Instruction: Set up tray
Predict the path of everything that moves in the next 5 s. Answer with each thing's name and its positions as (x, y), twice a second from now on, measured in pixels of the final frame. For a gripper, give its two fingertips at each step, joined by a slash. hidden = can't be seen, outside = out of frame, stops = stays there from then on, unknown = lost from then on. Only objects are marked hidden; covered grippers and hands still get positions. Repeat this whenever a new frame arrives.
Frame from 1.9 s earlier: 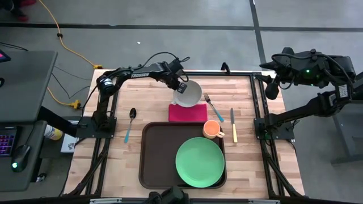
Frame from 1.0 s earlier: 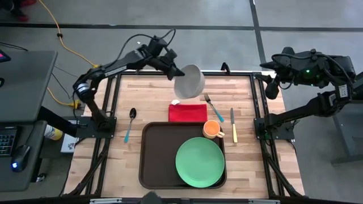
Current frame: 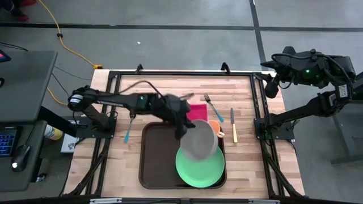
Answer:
grey bowl: (199, 140) (201, 150) (200, 156) (199, 158) (203, 162) (206, 165) stops
robot's left gripper: (195, 126)/(195, 126) (192, 136)/(192, 136) (194, 139)/(194, 140) (198, 143)/(198, 144) (203, 149)/(203, 149) (204, 149)/(204, 149) (206, 150)/(207, 153) (206, 137)/(206, 141) (187, 101)/(187, 105) (186, 92)/(184, 97) (183, 96)/(181, 104)

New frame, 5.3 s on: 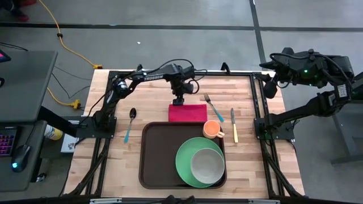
robot's left gripper: (182, 98)/(182, 106) (183, 98)/(183, 106) (183, 100)/(184, 108) (184, 105)/(185, 113) (182, 101)/(184, 110) (181, 104)/(183, 113) (182, 106)/(184, 112) (182, 110)/(183, 116) (184, 112)/(184, 115) (184, 114)/(184, 114) (185, 110)/(185, 110)

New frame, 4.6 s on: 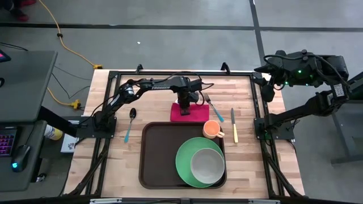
red folded napkin: (189, 112) (189, 113) (187, 109) (176, 102) (171, 111) (166, 134) (152, 150) (156, 156) (160, 158) stops
robot's left gripper: (185, 113)/(185, 113) (185, 111)/(185, 111) (183, 105)/(183, 106) (172, 100)/(172, 100) (166, 108)/(166, 108) (165, 131)/(164, 131) (148, 147)/(148, 147) (152, 149)/(152, 149) (160, 153)/(160, 153) (168, 152)/(166, 152) (170, 148)/(167, 148)

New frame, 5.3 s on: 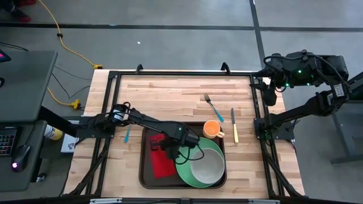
robot's left gripper: (166, 149)/(163, 149) (165, 149)/(162, 149) (172, 147)/(169, 147) (173, 147)/(166, 149) (173, 143)/(164, 145) (181, 133)/(174, 136) (176, 125)/(176, 125) (167, 142)/(167, 142) (163, 157)/(163, 158) (162, 162)/(162, 162) (160, 170)/(161, 170)

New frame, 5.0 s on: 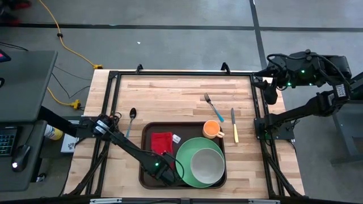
grey bowl: (208, 166) (201, 169) stops
red folded napkin: (163, 154) (154, 158) stops
dark brown tray: (183, 155) (176, 158) stops
green plate: (200, 162) (193, 165) stops
orange mug: (212, 130) (205, 132) stops
robot's left gripper: (161, 169)/(161, 169) (152, 171)/(152, 172) (147, 159)/(148, 161) (150, 135)/(152, 137) (141, 125)/(143, 126) (135, 116)/(137, 117) (134, 111)/(136, 112) (136, 109)/(138, 111) stops
robot's right gripper: (251, 83)/(254, 76) (251, 83)/(253, 75) (251, 81)/(254, 73) (248, 82)/(253, 77) (246, 105)/(252, 103) (235, 118)/(242, 116) (233, 125)/(241, 124) (221, 134)/(228, 132) (221, 149)/(225, 147) (212, 150)/(217, 149) (212, 147)/(216, 147)

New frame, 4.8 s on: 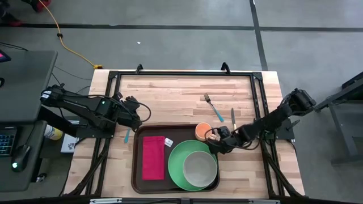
grey bowl: (200, 169) (200, 169) (200, 169) (201, 169) (204, 168) (209, 166) (213, 163) (214, 165) stops
red folded napkin: (153, 158) (153, 158) (153, 158) (154, 158) (157, 158) (161, 156) (166, 154) (167, 154) stops
dark brown tray: (175, 159) (175, 159) (175, 159) (176, 159) (179, 158) (184, 157) (188, 155) stops
green plate: (192, 165) (192, 165) (192, 165) (193, 165) (197, 164) (201, 162) (205, 160) (206, 161) stops
orange mug: (204, 132) (204, 132) (204, 132) (205, 132) (207, 131) (211, 129) (215, 127) (216, 128) (218, 130) stops
robot's right gripper: (212, 148)/(216, 147) (213, 147)/(215, 146) (214, 146)/(214, 146) (216, 146)/(216, 146) (219, 145)/(219, 145) (223, 142)/(223, 142) (227, 141)/(227, 141) (229, 145)/(229, 145) (227, 145)/(227, 145) (227, 147)/(229, 147) (238, 132)/(241, 132)

